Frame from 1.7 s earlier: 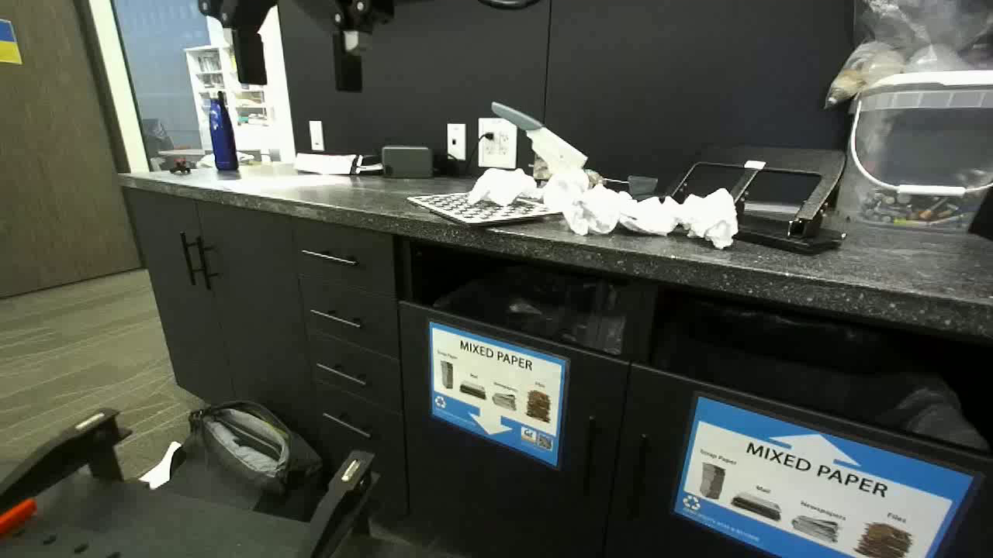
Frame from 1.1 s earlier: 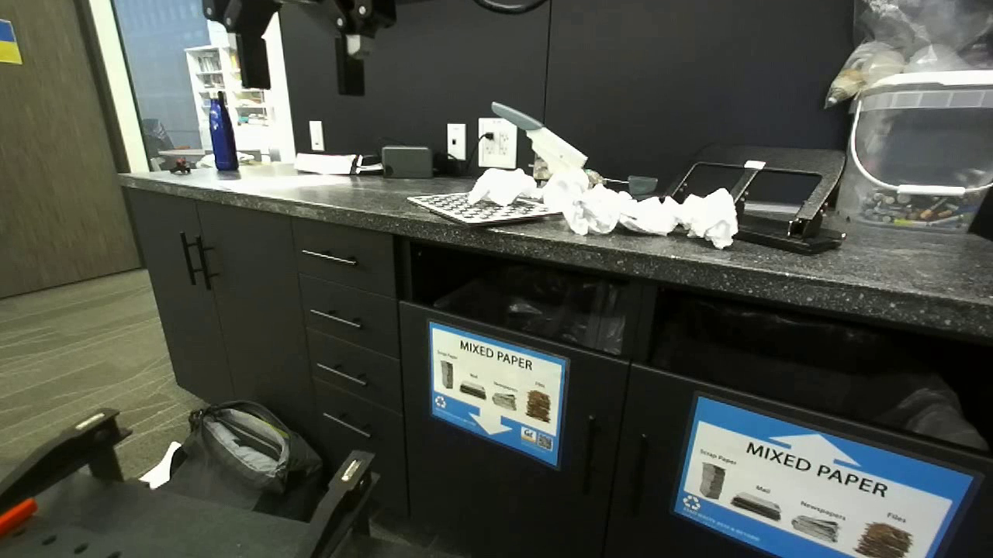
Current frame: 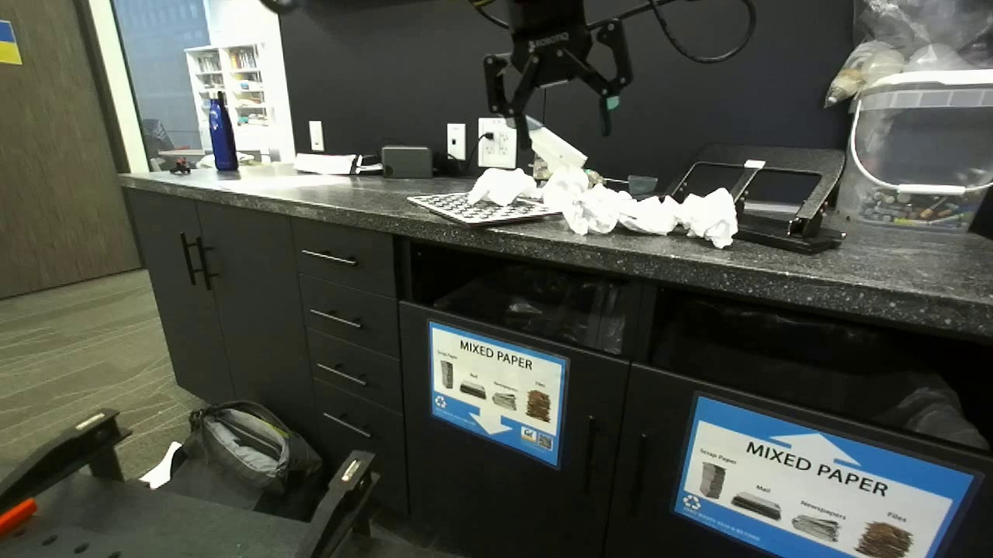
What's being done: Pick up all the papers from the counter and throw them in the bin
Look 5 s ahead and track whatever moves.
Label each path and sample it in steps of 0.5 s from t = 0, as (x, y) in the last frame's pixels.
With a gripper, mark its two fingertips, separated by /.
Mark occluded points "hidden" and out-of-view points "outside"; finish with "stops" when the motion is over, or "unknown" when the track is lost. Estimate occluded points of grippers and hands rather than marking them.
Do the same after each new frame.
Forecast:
crumpled white paper: (708, 217) (708, 217) (708, 217) (708, 217) (709, 216) (710, 216) (710, 214) (709, 214) (712, 215) (705, 218) (611, 243)
gripper: (606, 134)/(531, 148) (701, 159)/(626, 170) (732, 201)/(661, 205) (736, 208)/(667, 211) (730, 219)/(696, 221) (726, 210)/(714, 211) (734, 206)/(688, 211) (739, 215)/(676, 221) (729, 229)/(695, 231) (717, 238)/(706, 239) (634, 260)/(624, 259)

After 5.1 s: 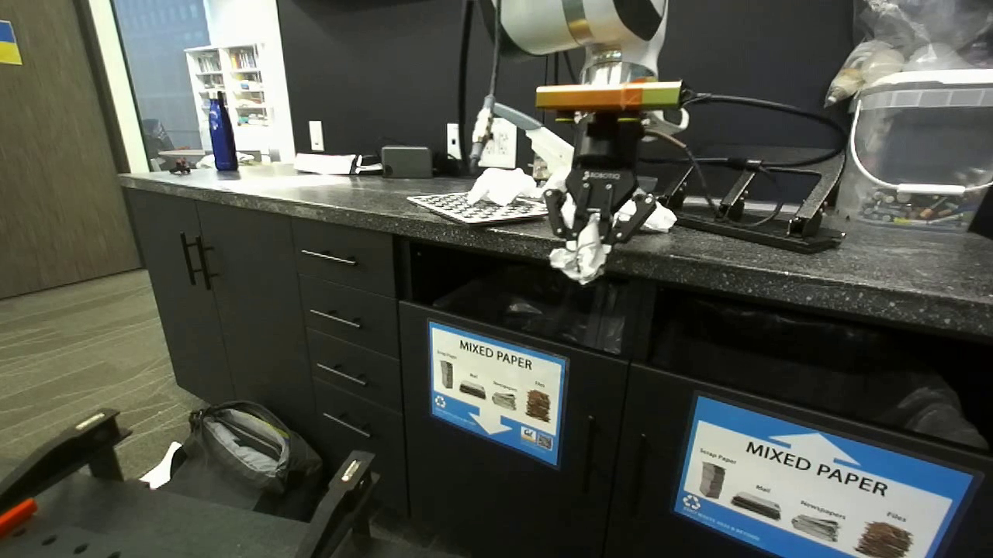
crumpled white paper: (580, 251) (522, 303) hidden hidden hidden hidden hidden hidden hidden hidden hidden
gripper: (595, 275)/(585, 274) (513, 331)/(505, 329) (499, 342)/(493, 340) (495, 340)/(490, 338) (505, 302)/(499, 299) (521, 305)/(501, 298) (539, 300)/(500, 286) (535, 320)/(495, 305) (508, 301)/(466, 286) (487, 275)/(439, 259) (575, 140)/(518, 135)

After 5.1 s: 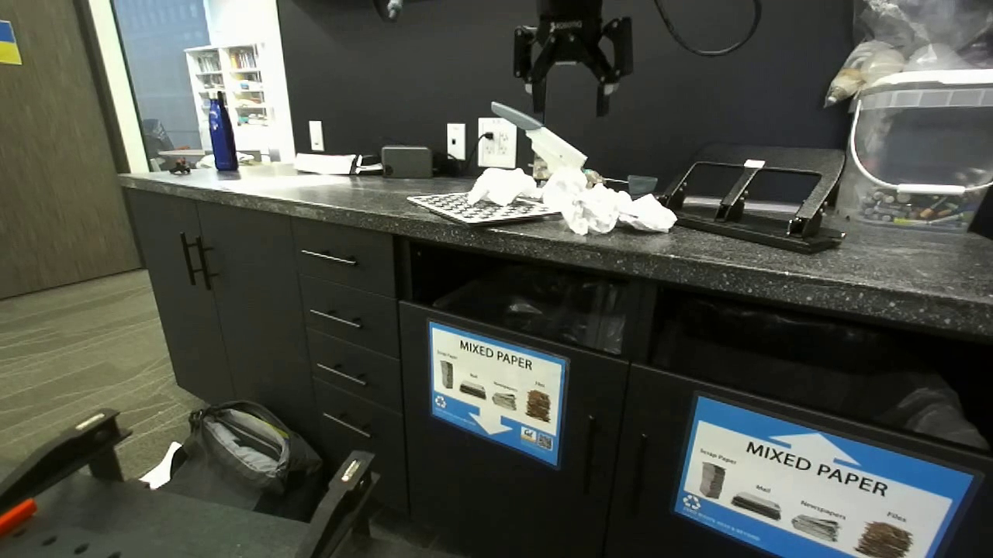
crumpled white paper: (585, 205) (585, 205) (585, 205) (585, 206) (557, 217) (523, 230) (489, 243) (455, 301) (422, 358) (442, 334) (469, 297)
gripper: (602, 116)/(543, 114) (616, 180)/(561, 175) (616, 206)/(563, 201) (611, 219)/(564, 215) (600, 228)/(582, 226) (561, 233)/(553, 231) (488, 262)/(480, 260) (399, 317)/(390, 314) (411, 384)/(403, 381) (436, 369)/(429, 368) (462, 311)/(456, 310)

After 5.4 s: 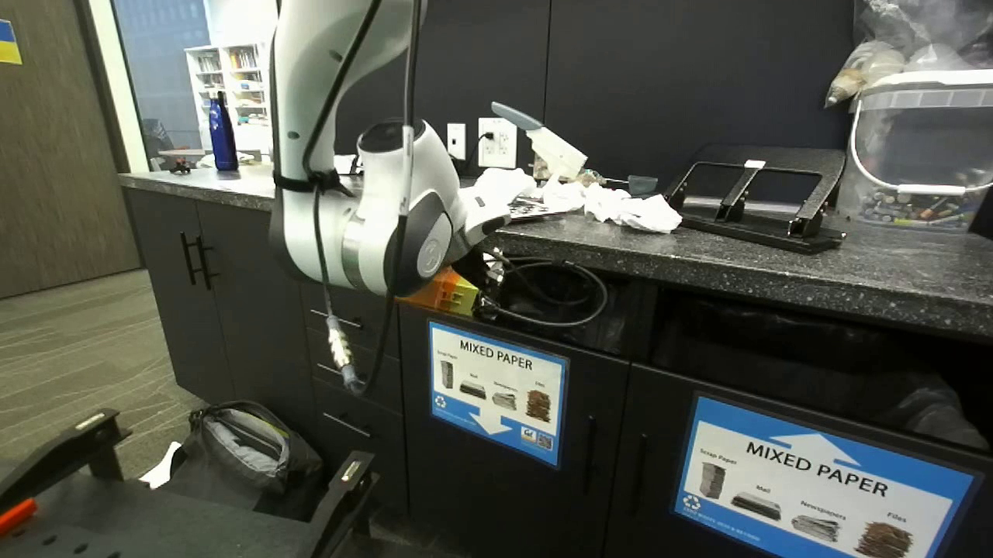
gripper: (479, 300)/(474, 298) (498, 290)/(493, 288) (509, 288)/(504, 287) (524, 291)/(502, 285) (533, 296)/(493, 285) (529, 295)/(487, 286) (515, 290)/(466, 280) (550, 223)/(497, 218) (591, 111)/(541, 112) (636, 177)/(584, 176) (666, 188)/(610, 186)

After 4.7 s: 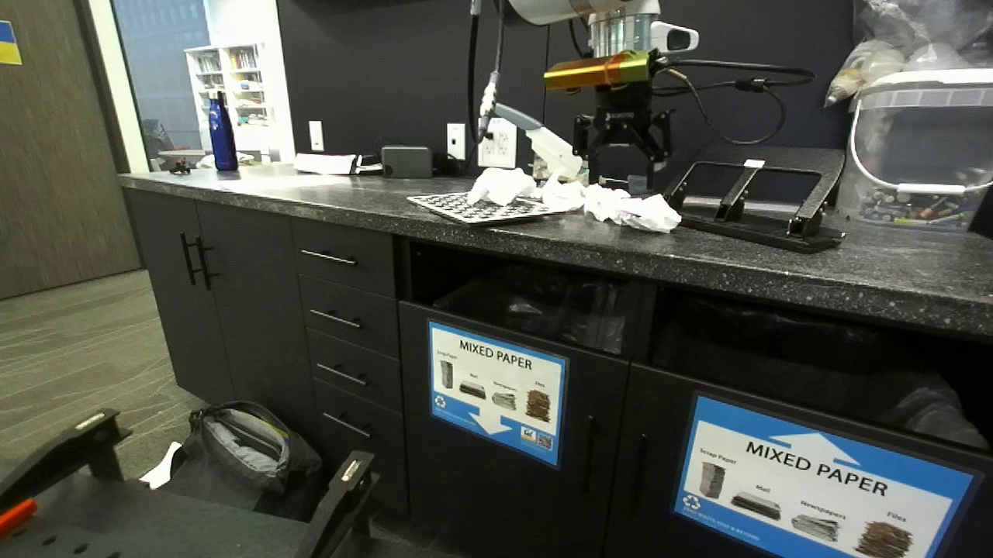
crumpled white paper: (649, 214) (649, 214) (649, 214) (652, 214) (655, 215) (650, 218) (593, 238) (511, 297) (491, 305) (488, 298) (485, 291)
gripper: (652, 187)/(598, 185) (669, 196)/(613, 194) (673, 209)/(618, 206) (673, 225)/(625, 222) (659, 226)/(639, 225) (650, 232)/(646, 232) (595, 245)/(590, 245) (500, 304)/(495, 303) (467, 334)/(463, 334) (458, 315)/(454, 315) (473, 308)/(470, 308)

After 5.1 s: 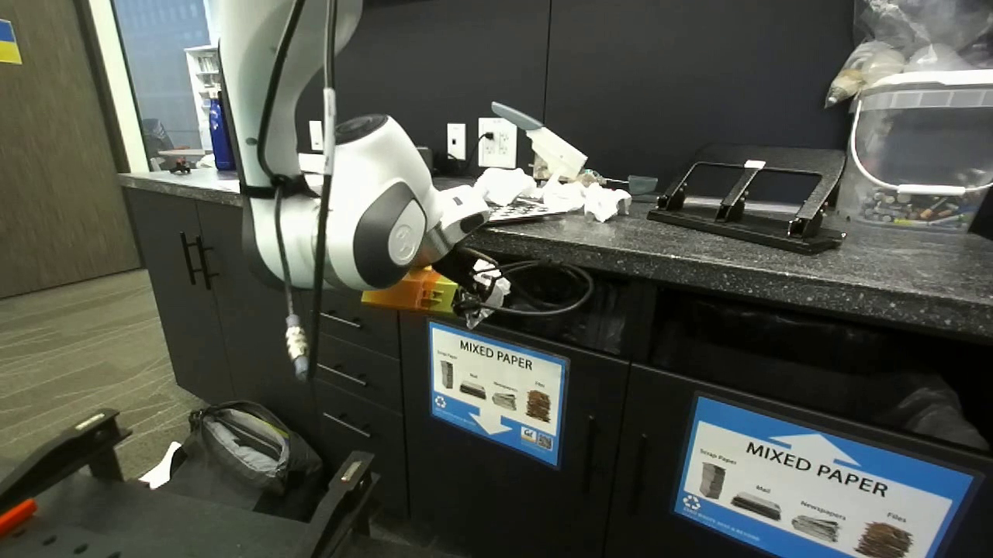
gripper: (473, 311)/(470, 311) (481, 301)/(477, 300) (502, 308)/(493, 307) (511, 320)/(479, 314) (498, 317)/(453, 312) (484, 267)/(432, 267) (428, 175)/(378, 169) (468, 166)/(426, 158) (510, 187)/(472, 184) (519, 202)/(491, 201) (511, 202)/(504, 202)

